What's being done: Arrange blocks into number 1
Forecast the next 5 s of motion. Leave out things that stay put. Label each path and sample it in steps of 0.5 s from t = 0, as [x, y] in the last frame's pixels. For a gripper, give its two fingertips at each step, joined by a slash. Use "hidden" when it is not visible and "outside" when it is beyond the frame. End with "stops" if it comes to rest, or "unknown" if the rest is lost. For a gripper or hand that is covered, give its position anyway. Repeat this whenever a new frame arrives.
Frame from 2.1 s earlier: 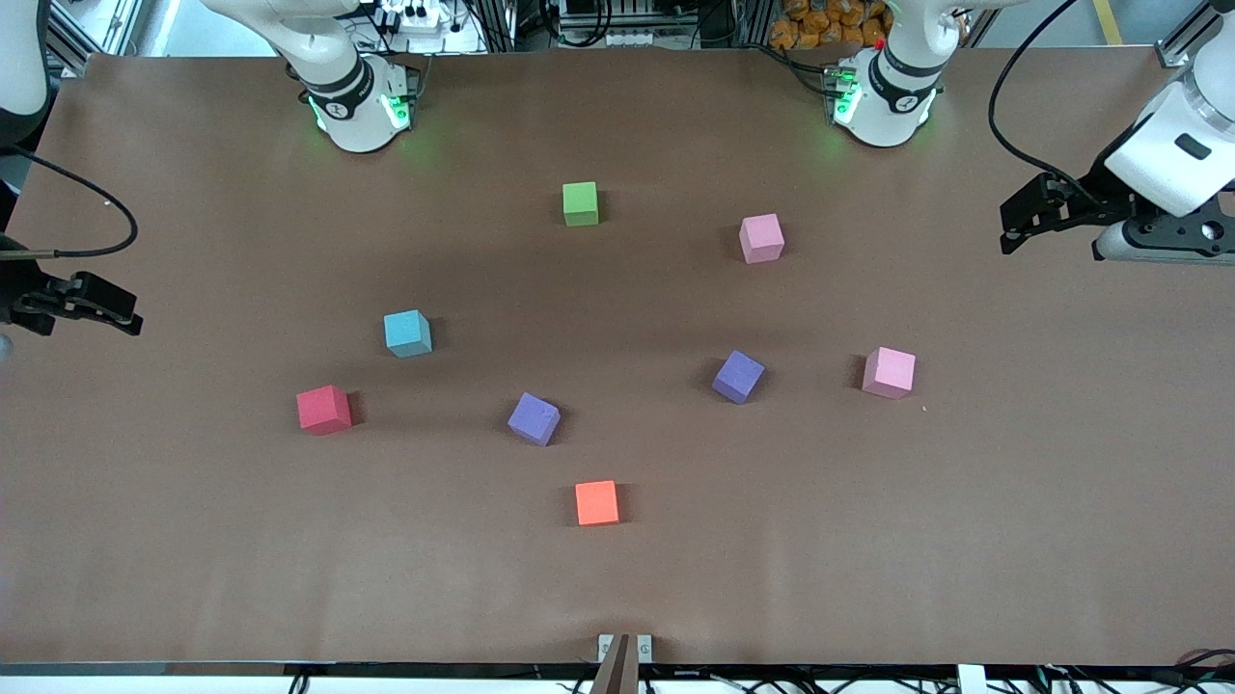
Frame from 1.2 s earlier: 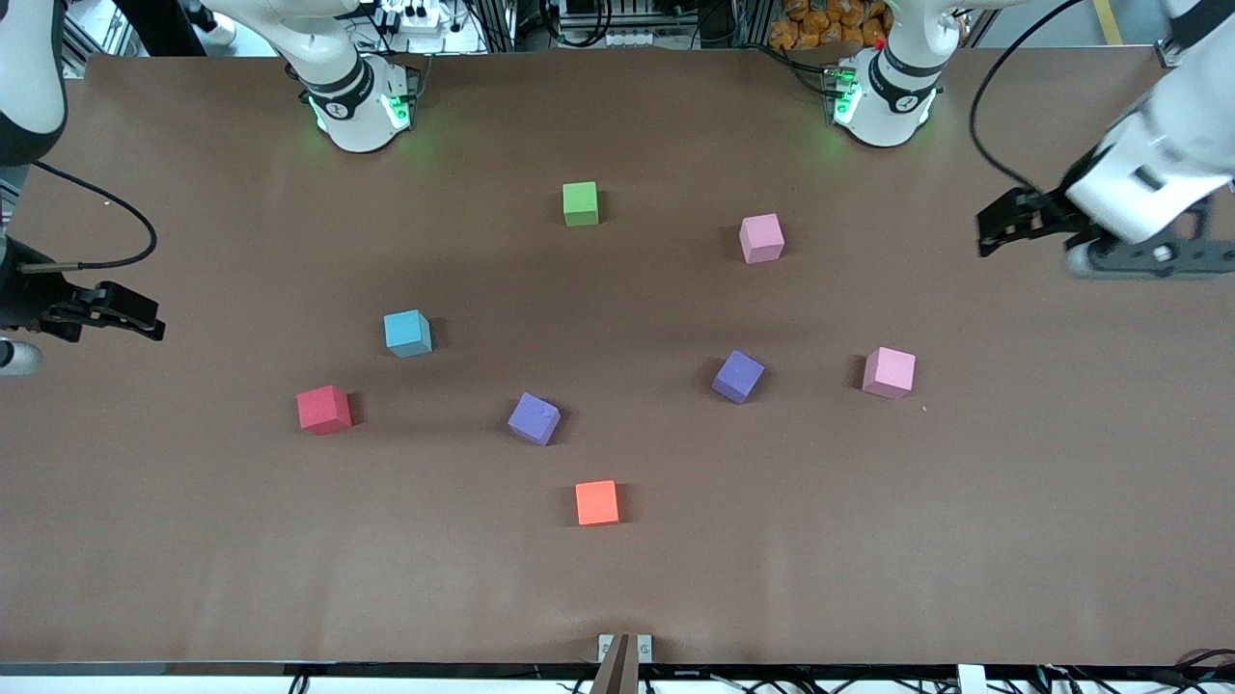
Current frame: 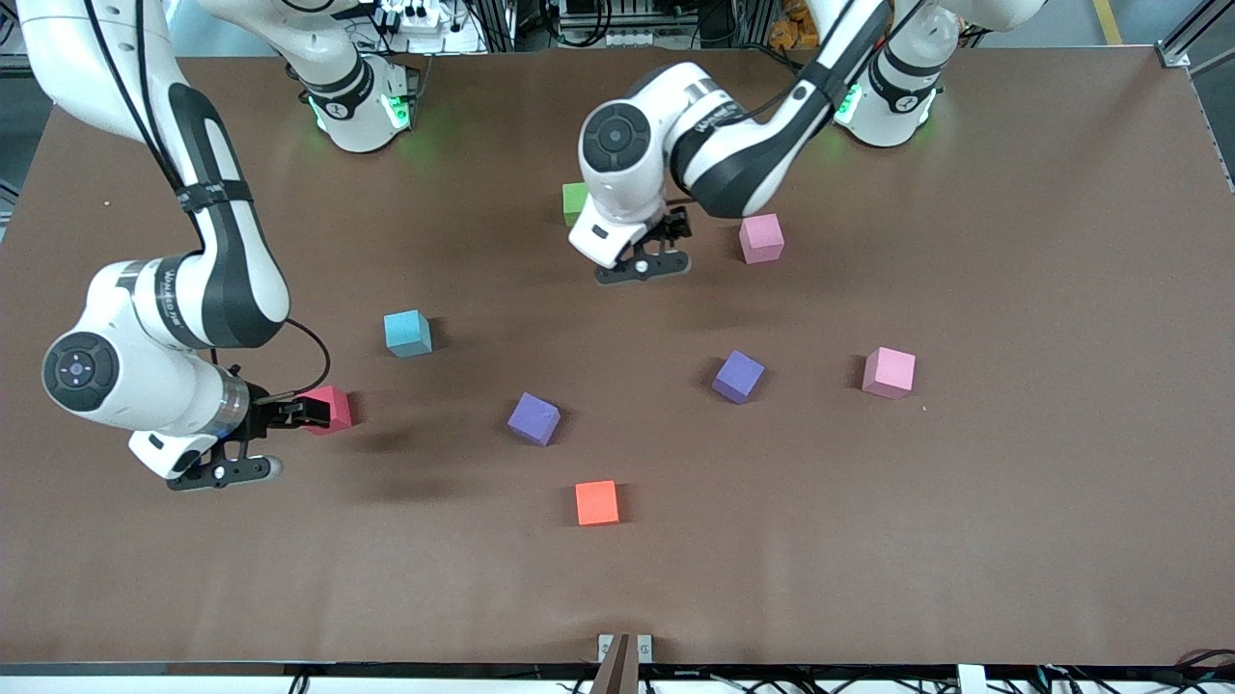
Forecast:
green block: [581, 202] hidden [581, 202] [581, 202] [581, 202] [581, 203] [580, 211] [579, 227] [584, 242] [587, 247] hidden
red block: [324, 409] [324, 409] [324, 409] [324, 409] [324, 409] [324, 411] [315, 420] [307, 424] [339, 411] [383, 387] [413, 368]
robot's left gripper: [610, 251]/[665, 241] [545, 214]/[596, 202] [533, 218]/[582, 212] [545, 208]/[591, 203] [559, 206]/[604, 199] [558, 204]/[597, 199] [562, 207]/[590, 204] [562, 227]/[589, 229] [568, 242]/[596, 243] [558, 239]/[605, 239] [568, 276]/[618, 263]
robot's right gripper: [266, 431]/[324, 422] [281, 420]/[334, 406] [294, 412]/[344, 400] [293, 413]/[343, 401] [297, 413]/[345, 401] [309, 412]/[341, 404] [302, 420]/[334, 414] [285, 421]/[319, 421] [324, 409]/[359, 407] [368, 381]/[402, 379] [401, 361]/[434, 360]

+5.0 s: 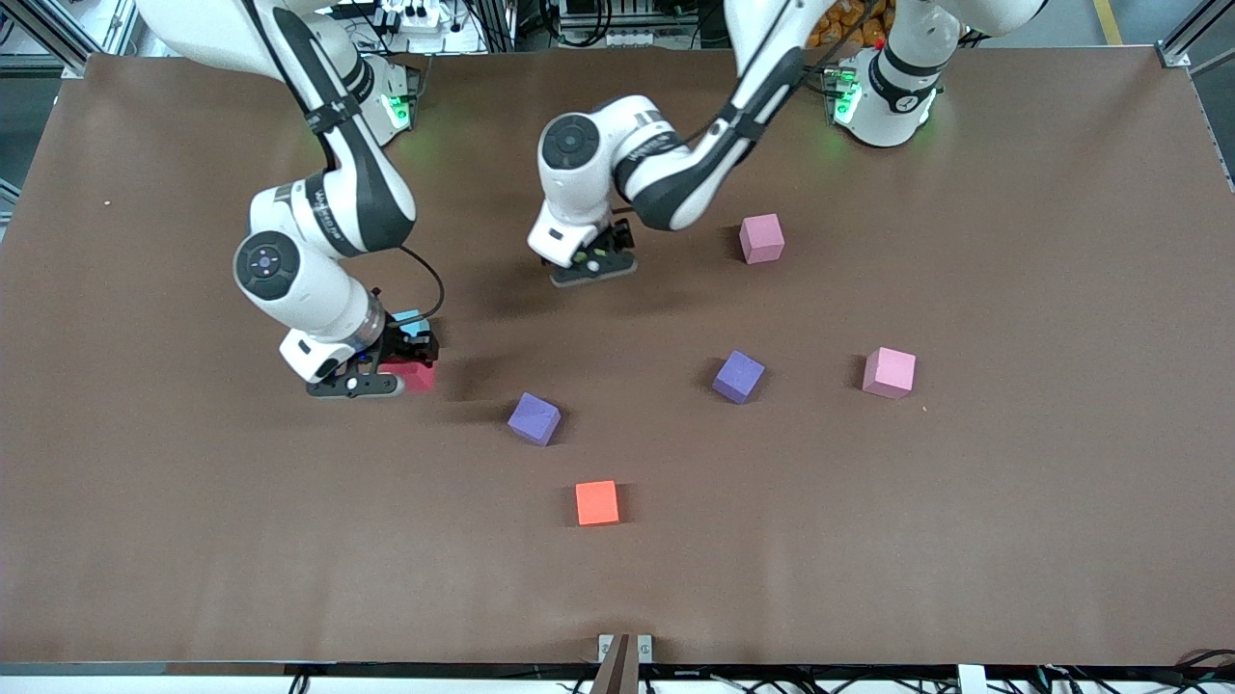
red block: [407, 370] [486, 342] [528, 318] [570, 294] [590, 276] stops
purple block: [737, 376] [737, 376] hidden hidden hidden hidden [737, 376] [737, 376] [737, 376] hidden [591, 214]
robot's left gripper: [564, 269]/[613, 257] [667, 369]/[708, 336] [705, 399]/[736, 359] [717, 405]/[745, 363] [717, 404]/[743, 361] [720, 397]/[746, 354] [732, 401]/[753, 355] [728, 397]/[747, 352] [726, 386]/[741, 355] [642, 314]/[663, 291] [565, 207]/[593, 195]
robot's right gripper: [397, 363]/[430, 361] [475, 334]/[508, 331] [548, 302]/[579, 300] [572, 283]/[602, 281] [575, 270]/[605, 268] [565, 271]/[609, 270] [510, 308]/[561, 310] [432, 349]/[484, 352] [386, 353]/[438, 343] [386, 342]/[436, 331] [371, 342]/[420, 330]

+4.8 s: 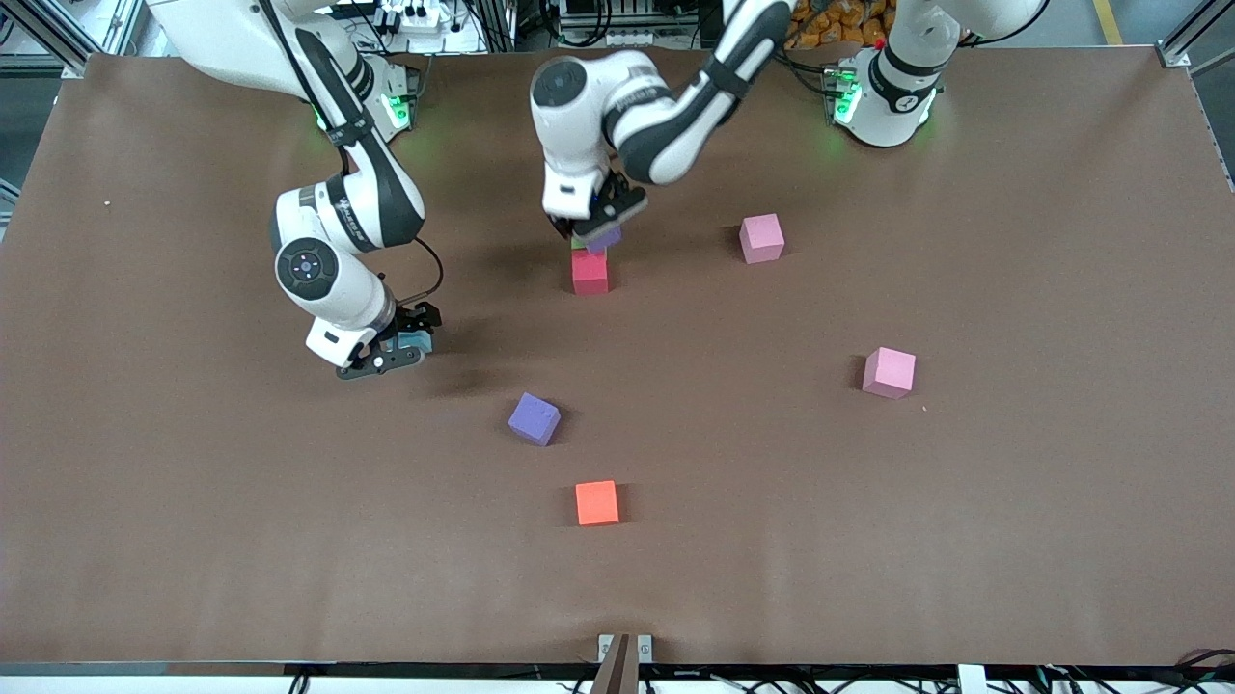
purple block: [600, 229] [581, 197] [583, 195] [586, 197] [588, 201] [589, 202] [589, 202] [589, 202] [589, 202] [589, 202] hidden
light blue block: [407, 334] [407, 334] [407, 334] [408, 334] [410, 339] [421, 339] [440, 336] [469, 329] [531, 329] [579, 320] [590, 311]
robot's left gripper: [581, 238]/[607, 222] [562, 200]/[591, 191] [564, 189]/[593, 183] [572, 197]/[599, 192] [573, 202]/[601, 197] [563, 203]/[607, 195] [560, 184]/[607, 174] [646, 288]/[693, 261] [782, 368]/[833, 345] [852, 372]/[907, 358] [882, 355]/[938, 353]
robot's right gripper: [379, 341]/[428, 329] [372, 341]/[421, 329] [380, 343]/[426, 331] [393, 342]/[423, 334] [391, 348]/[422, 341] [406, 340]/[438, 337] [410, 337]/[443, 336] [438, 330]/[470, 329] [515, 330]/[548, 326] [564, 323]/[595, 319] [574, 310]/[603, 306]

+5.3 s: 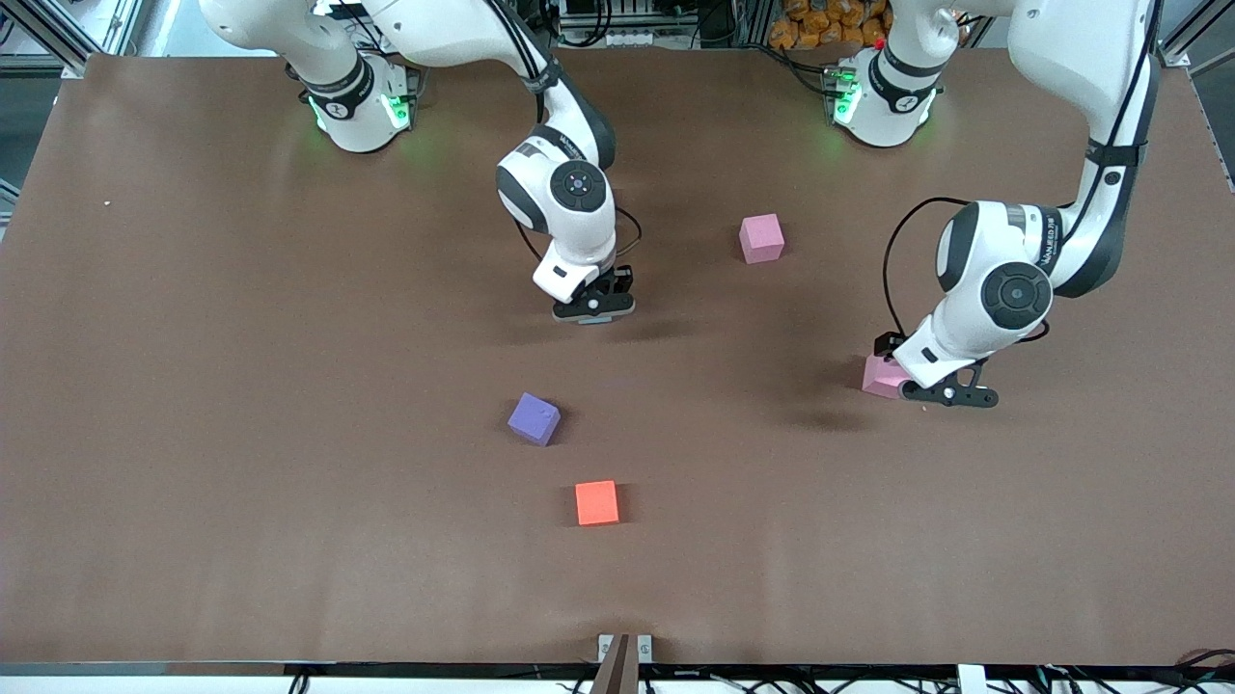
pink block: [888, 372] [888, 372] [888, 372] [885, 374] [880, 376] [828, 380] hidden hidden hidden hidden [611, 337]
robot's left gripper: [888, 358]/[943, 363] [872, 363]/[926, 370] [866, 362]/[919, 369] [863, 369]/[909, 375] [860, 379]/[893, 381] [804, 384]/[837, 381] [705, 369]/[737, 360] [636, 370]/[666, 360] [604, 353]/[633, 343] [592, 344]/[622, 335] [588, 339]/[617, 331]
robot's right gripper: [578, 305]/[607, 301] [568, 304]/[617, 299] [503, 331]/[557, 334] [386, 328]/[447, 329] [307, 340]/[374, 343] [186, 329]/[261, 337] [100, 320]/[178, 321] [77, 320]/[157, 316] stops

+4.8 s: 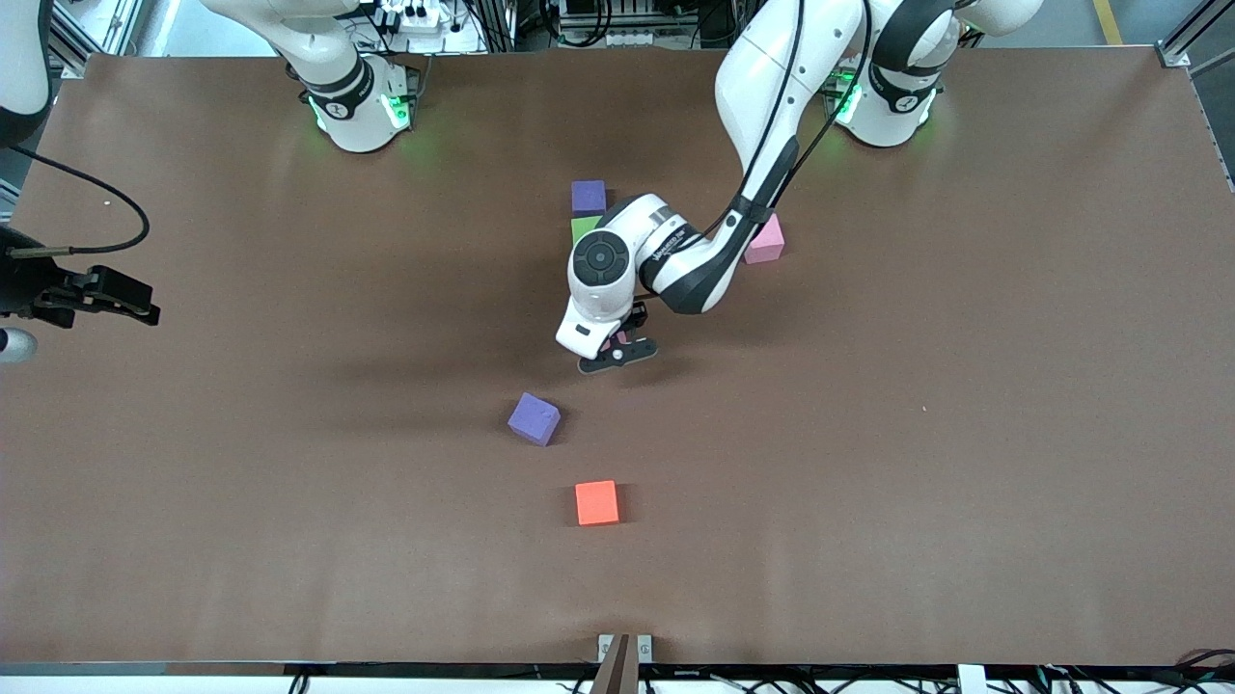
robot's left gripper: [588, 339]/[618, 331] [588, 339]/[617, 331] [583, 343]/[612, 334] [573, 341]/[616, 327] [590, 361]/[639, 342] [701, 412]/[750, 376] [869, 445]/[918, 404] [950, 370]/[1005, 339] [960, 336]/[1019, 312] [998, 285]/[1076, 273] [1013, 249]/[1101, 246]
robot's right gripper: [77, 321]/[155, 318] [77, 321]/[155, 318] [77, 321]/[155, 318] [77, 321]/[155, 318] [77, 321]/[155, 319] [77, 322]/[156, 319] [72, 317]/[150, 319] [71, 317]/[149, 319] [72, 317]/[149, 319] [69, 312]/[147, 315] [57, 286]/[137, 289]

